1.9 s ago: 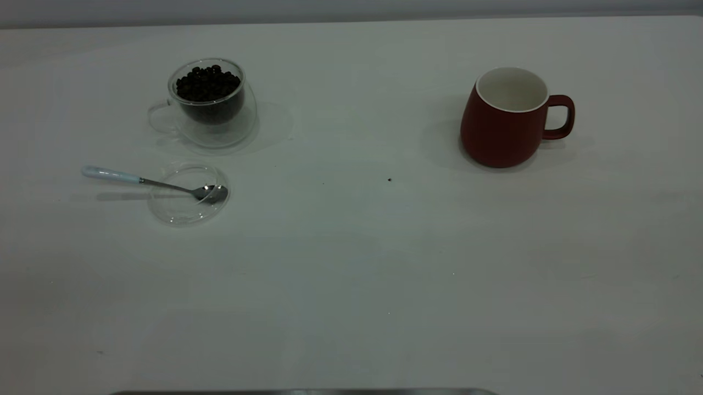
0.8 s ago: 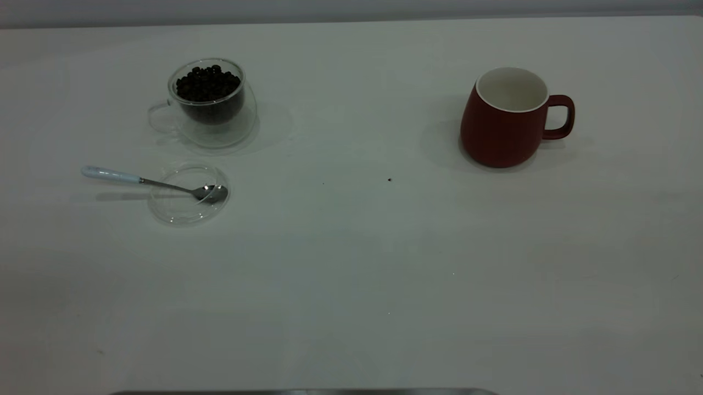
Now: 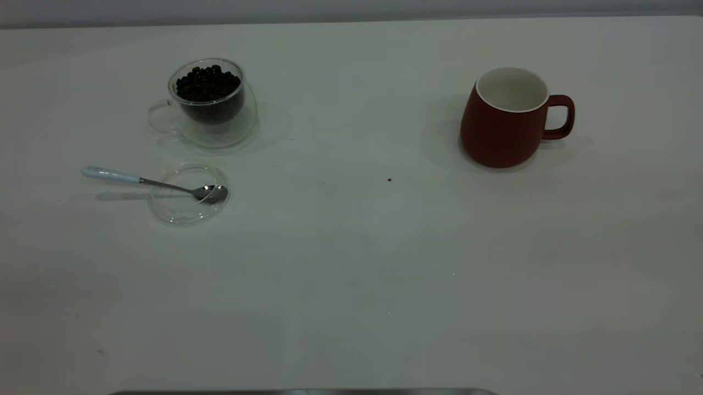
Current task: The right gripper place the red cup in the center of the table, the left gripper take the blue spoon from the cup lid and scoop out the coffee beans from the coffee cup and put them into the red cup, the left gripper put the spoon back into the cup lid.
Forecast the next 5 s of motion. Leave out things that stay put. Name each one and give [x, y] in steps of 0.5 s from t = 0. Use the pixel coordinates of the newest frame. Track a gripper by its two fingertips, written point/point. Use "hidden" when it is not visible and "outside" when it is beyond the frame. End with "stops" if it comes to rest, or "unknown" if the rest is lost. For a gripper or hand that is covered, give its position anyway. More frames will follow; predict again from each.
red mug: [512, 117] [512, 117] [512, 117] [512, 117] [487, 119] [447, 122] [408, 124] [392, 125] stops
robot's right gripper: outside outside outside [651, 103]/[663, 66] [570, 117]/[575, 81] [495, 128]/[502, 92] [410, 115]/[422, 79] outside outside outside outside

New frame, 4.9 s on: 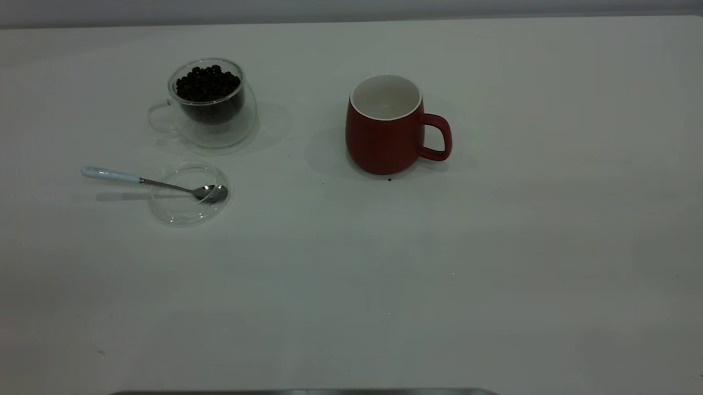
robot's left gripper: outside outside outside outside outside outside outside outside outside outside/[18, 123] [28, 183]/[44, 159]

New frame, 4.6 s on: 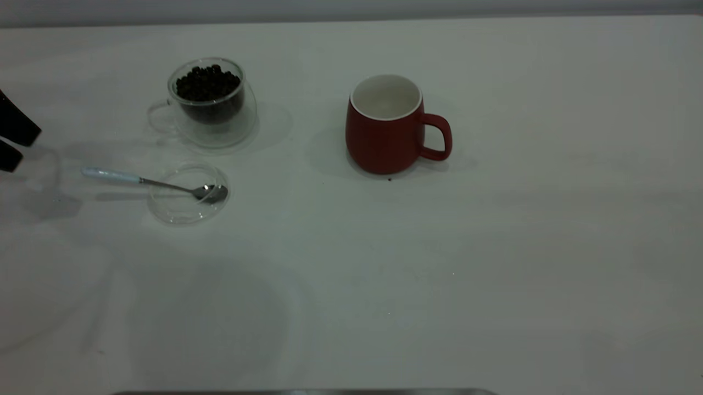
blue-handled spoon: [156, 184] [156, 184] [156, 184] [156, 184] [159, 181] [161, 177] [162, 177] [162, 178] [162, 178] [162, 174] [152, 156]
robot's left gripper: [7, 163]/[25, 139] [38, 186]/[53, 162] [71, 174]/[81, 149] [115, 188]/[125, 164] [125, 174]/[134, 149] [128, 169]/[135, 147] [129, 165]/[133, 153] [125, 173]/[129, 162] [123, 170]/[128, 158] [125, 166]/[127, 160] [115, 143]/[117, 137]

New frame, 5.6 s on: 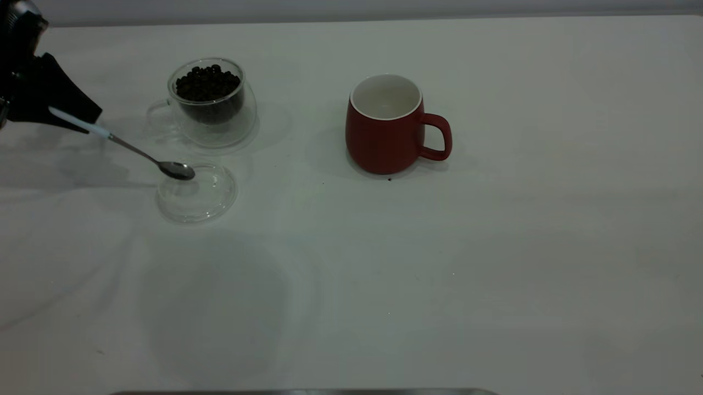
blue-handled spoon: [124, 144] [118, 61] [139, 45] [158, 57] [163, 71] [162, 77] [148, 67] [143, 65] [140, 61] [173, 53] [249, 36]
robot's left gripper: [85, 124]/[88, 117] [78, 36]/[81, 28] [101, 21]/[103, 16] [125, 34]/[128, 30] [140, 61]/[142, 57] [136, 68]/[139, 62] [108, 56]/[110, 49] [106, 62]/[107, 54] [99, 55]/[100, 47] [133, 44]/[134, 36] [211, 29]/[213, 21]

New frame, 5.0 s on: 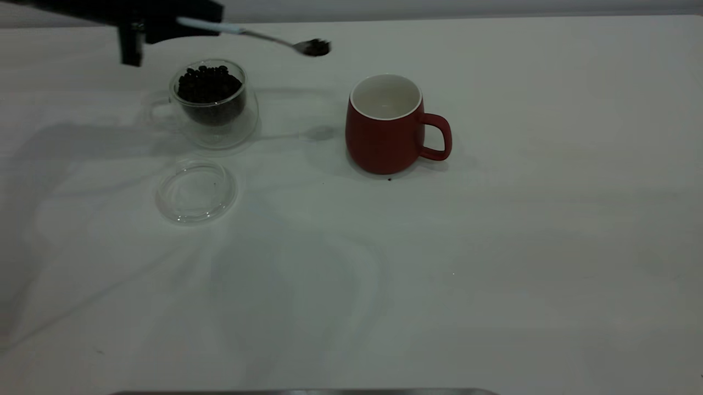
blue-handled spoon: [256, 35] [284, 42] [312, 49] [318, 45] [298, 28] [249, 33] [171, 74] [106, 126] [126, 169] [139, 167] [149, 173]
robot's left gripper: [218, 26]/[220, 18] [278, 27]/[280, 18] [290, 34]/[293, 27] [300, 35]/[303, 32] [295, 18]/[297, 12] [218, 33]/[220, 26] [102, 67]/[104, 59] [60, 119]/[61, 112] [81, 162]/[83, 155] [96, 164]/[97, 157] [122, 175]/[123, 168]

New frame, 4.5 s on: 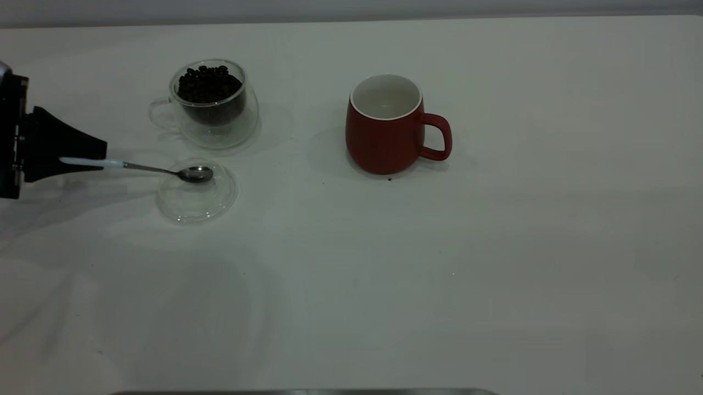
blue-handled spoon: [138, 167] [149, 173] [159, 179] [167, 183] stops
robot's left gripper: [95, 163]/[97, 156] [122, 175]/[123, 168] [121, 180]/[126, 162] [90, 167]/[103, 146] outside/[17, 32] outside outside outside outside outside outside

